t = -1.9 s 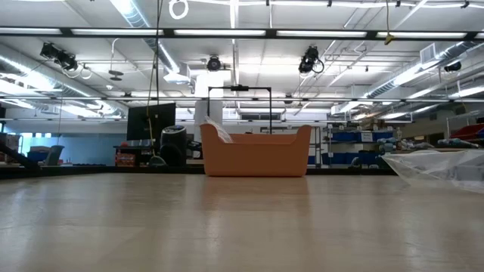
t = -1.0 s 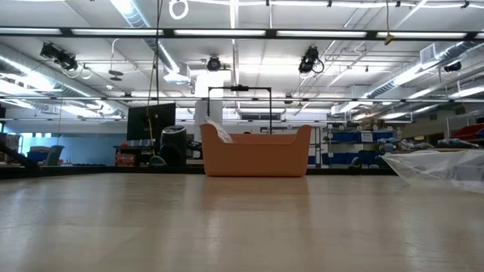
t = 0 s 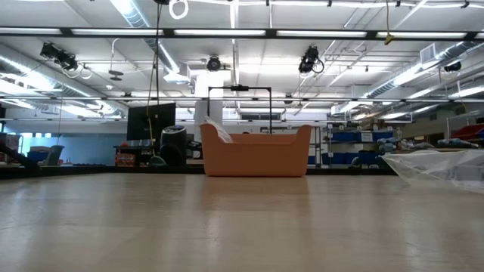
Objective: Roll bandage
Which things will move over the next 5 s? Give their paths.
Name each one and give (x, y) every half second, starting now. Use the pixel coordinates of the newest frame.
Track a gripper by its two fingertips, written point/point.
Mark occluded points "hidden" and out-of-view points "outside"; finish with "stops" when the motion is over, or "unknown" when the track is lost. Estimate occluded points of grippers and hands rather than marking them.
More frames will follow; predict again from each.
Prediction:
blue bandage roll: hidden hidden hidden hidden hidden hidden hidden (51, 142) (65, 141) (77, 140) (86, 142)
robot's left gripper: outside outside outside outside outside outside (129, 44)/(129, 44) (41, 100)/(39, 100) (73, 105)/(69, 104) (84, 107)/(76, 104) (86, 108)/(84, 107)
robot's right gripper: outside outside/(300, 1) outside outside outside outside outside outside outside stops

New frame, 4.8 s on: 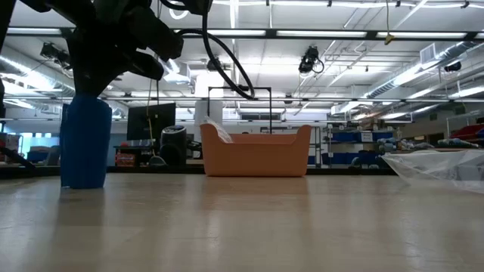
clear plastic zipper bag: (450, 171) (450, 171) (450, 171) (450, 171) (450, 171) (450, 171) (449, 171) (446, 171) (444, 171) stops
robot's left gripper: (84, 107)/(82, 106) (89, 108)/(84, 107) (86, 106)/(80, 105) (87, 100)/(81, 99) (160, 84)/(159, 84) outside (287, 23)/(287, 23) (286, 25)/(286, 24) outside (249, 45)/(249, 45) (248, 47)/(247, 47)
robot's right gripper: outside outside outside outside outside (474, 64)/(452, 68) outside outside outside outside outside

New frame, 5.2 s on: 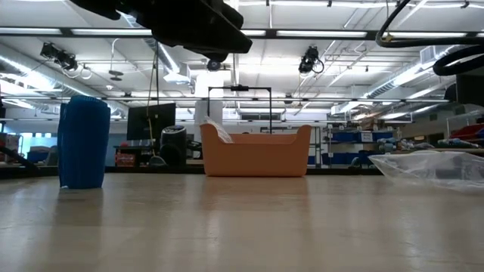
clear plastic zipper bag: (439, 170) (440, 170) (440, 168) (422, 139) (378, 76) (345, 71) (312, 66) (301, 65) (295, 66) (250, 40) (234, 22)
robot's left gripper: (248, 47)/(248, 46) (244, 53)/(243, 53) (244, 54)/(243, 53) (261, 47)/(261, 47) outside outside outside outside (281, 2)/(281, 2) outside outside
robot's right gripper: outside outside outside outside (397, 4)/(397, 4) (361, 7)/(361, 7) (350, 5)/(350, 5) (340, 1)/(337, 3) outside/(359, 1) (328, 11)/(326, 16) outside

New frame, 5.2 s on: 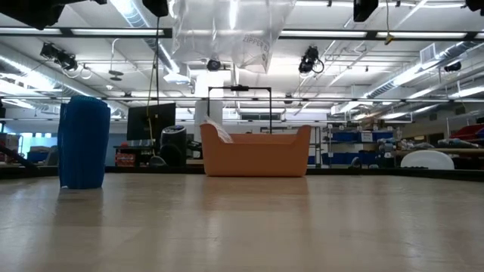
clear plastic zipper bag: (233, 15) (229, 12) (225, 9) (255, 27) (257, 35) (253, 40) (248, 45) (244, 50) (212, 38) (189, 15) (180, 11)
robot's right gripper: outside outside outside outside outside (272, 26)/(272, 26) (279, 9)/(279, 10) outside/(286, 10) outside (234, 18)/(235, 45) (126, 92)/(142, 112)

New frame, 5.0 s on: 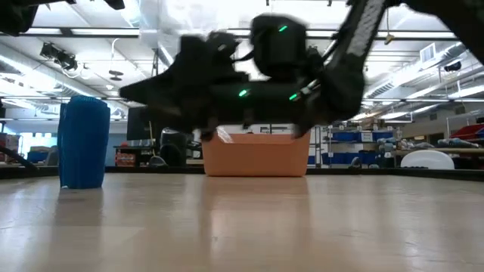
blue bandage roll: (84, 142) (74, 141) (84, 142) (56, 140) (86, 81) hidden hidden (236, 0) (241, 13) (268, 75) (302, 146)
clear plastic zipper bag: (180, 11) (166, 6) (171, 6) (169, 4) (174, 6) (182, 20) (190, 39) (197, 57) (193, 64) stops
robot's left gripper: outside outside outside outside outside outside (167, 3)/(167, 3) outside (175, 15)/(175, 15) stops
robot's right gripper: (126, 92)/(142, 112) (73, 111)/(98, 125) (81, 118)/(101, 126) (82, 111)/(85, 112) (83, 54)/(86, 58) outside outside outside outside (259, 27)/(258, 33) (303, 139)/(304, 144)

